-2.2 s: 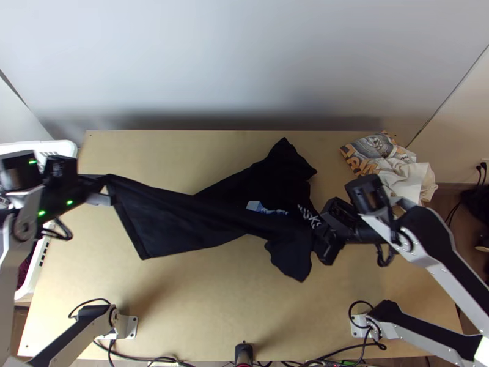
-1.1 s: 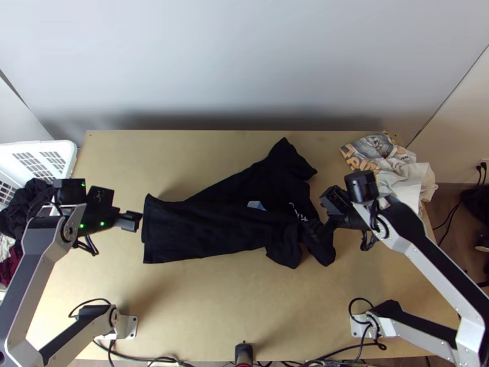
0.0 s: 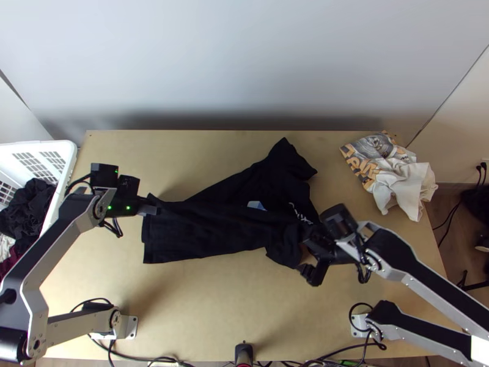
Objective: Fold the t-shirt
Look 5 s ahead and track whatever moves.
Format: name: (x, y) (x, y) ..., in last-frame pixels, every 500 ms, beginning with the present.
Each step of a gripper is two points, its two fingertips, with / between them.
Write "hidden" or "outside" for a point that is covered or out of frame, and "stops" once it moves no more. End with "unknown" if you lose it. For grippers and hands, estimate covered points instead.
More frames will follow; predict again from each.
black t-shirt: (245, 215) (245, 215) (245, 215) (245, 215) (245, 215) (245, 215) (245, 214) (244, 213) (242, 211) (238, 204) (234, 172)
robot's left gripper: (155, 207)/(155, 207) (149, 204)/(149, 204) (139, 204)/(150, 206) (140, 203)/(153, 205) (144, 204)/(157, 206) (154, 204)/(154, 204) (150, 202)/(150, 202) (145, 204)/(145, 204) (136, 199)/(136, 199) (121, 184)/(121, 184) (108, 144)/(108, 144)
robot's right gripper: (293, 271)/(306, 244) (277, 287)/(285, 258) (270, 285)/(277, 257) (268, 283)/(276, 255) (270, 281)/(278, 254) (269, 279)/(278, 252) (267, 272)/(276, 246) (274, 248)/(278, 240) (288, 218)/(288, 218) (315, 185)/(316, 184) (343, 149)/(343, 148)

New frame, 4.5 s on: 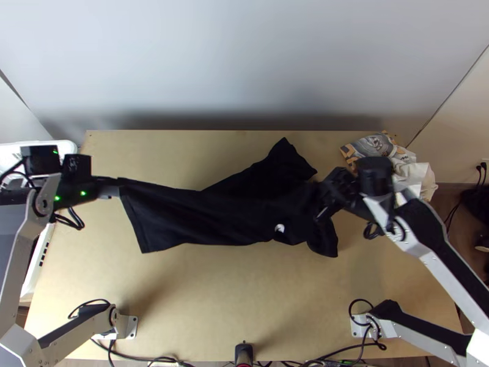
black t-shirt: (238, 204) (234, 172) (230, 140) (209, 103) (208, 116) (213, 135) (218, 153) (223, 156) (233, 95) (231, 68) (224, 73)
robot's left gripper: (121, 184)/(121, 184) (108, 144)/(108, 144) (78, 92)/(78, 92) (14, 46)/(14, 46) outside outside outside outside outside outside outside
robot's right gripper: (315, 185)/(316, 184) (343, 149)/(343, 148) (375, 92)/(376, 92) (417, 53)/(418, 53) (474, 46)/(475, 46) outside outside outside outside outside outside

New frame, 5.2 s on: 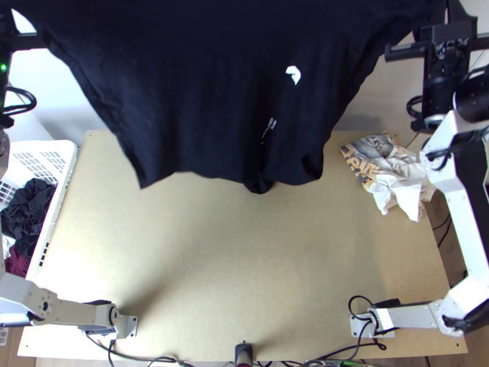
black t-shirt: (222, 75) (223, 76) (224, 73) (225, 70) (226, 71) (227, 96) (249, 164) (249, 195) (243, 217) (245, 223) (243, 223)
robot's left gripper: outside (22, 14)/(22, 14) (26, 26)/(26, 26) outside outside (35, 49)/(35, 49) (88, 139)/(88, 139) (120, 213)/(120, 213) (133, 270)/(133, 270) (134, 288)/(134, 288) (129, 271)/(129, 271)
robot's right gripper: outside (426, 9)/(427, 9) (411, 32)/(412, 31) outside outside (434, 28)/(435, 28) (394, 121)/(395, 121) (380, 189)/(380, 188) (376, 250)/(377, 249) (375, 273)/(376, 272) (377, 250)/(377, 249)

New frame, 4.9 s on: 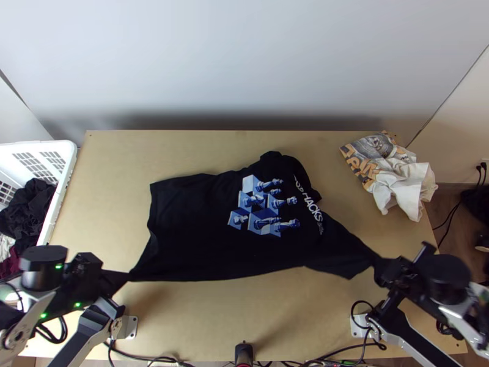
black t-shirt: (244, 223) (238, 221) (232, 218) (225, 216) (228, 209) (220, 204) (220, 203) (224, 206) (226, 206) (222, 202) (220, 201)
robot's left gripper: (131, 277)/(131, 277) (90, 213)/(90, 213) outside outside (33, 134)/(33, 134) (93, 120)/(93, 120) (111, 112)/(111, 112) (134, 119)/(134, 119) (146, 133)/(146, 133) (135, 119)/(135, 119) (134, 122)/(134, 122)
robot's right gripper: (373, 260)/(373, 260) (431, 198)/(432, 197) outside outside (421, 127)/(422, 126) (347, 121)/(348, 120) (327, 109)/(328, 109) (314, 113)/(314, 113) (303, 116)/(303, 116) (300, 111)/(300, 111) (296, 112)/(296, 111)

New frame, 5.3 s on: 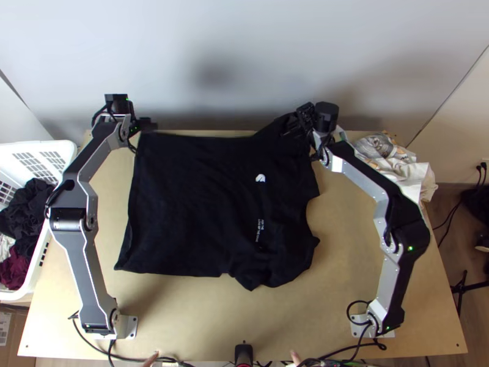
robot's left gripper: (127, 124)/(145, 124) (123, 134)/(150, 134) (104, 187)/(132, 189) (103, 227)/(131, 230) (107, 234)/(135, 236) (104, 235)/(132, 236) (100, 233)/(129, 234) stops
robot's right gripper: (289, 113)/(304, 105) (287, 126)/(313, 110) (301, 171)/(328, 152) (290, 233)/(308, 206) (286, 268)/(295, 238) (260, 283)/(264, 251) (250, 294)/(253, 263) (255, 283)/(256, 275) (248, 240)/(248, 240) (236, 230)/(242, 214) (245, 225)/(256, 202)

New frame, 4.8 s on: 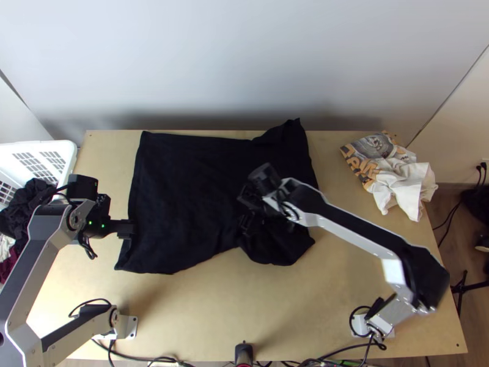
black t-shirt: (219, 197) (219, 198) (219, 198) (219, 198) (219, 198) (219, 197) (226, 205) (235, 214) (240, 223) (241, 228) (241, 229)
robot's left gripper: (101, 231)/(130, 233) (102, 231)/(130, 233) (101, 233)/(129, 235) (101, 235)/(129, 237) (101, 236)/(129, 237) (101, 235)/(129, 236) (102, 232)/(130, 234) (103, 229)/(132, 232) (104, 234)/(133, 237) (106, 234)/(134, 238) (106, 193)/(135, 196)
robot's right gripper: (237, 220)/(248, 198) (252, 232)/(263, 208) (251, 260)/(258, 233) (244, 276)/(248, 247) (237, 268)/(241, 242) (247, 244)/(248, 242) (272, 262)/(273, 262) (302, 301)/(301, 300) (307, 322)/(306, 322) (310, 341)/(304, 319) (294, 286)/(297, 251)

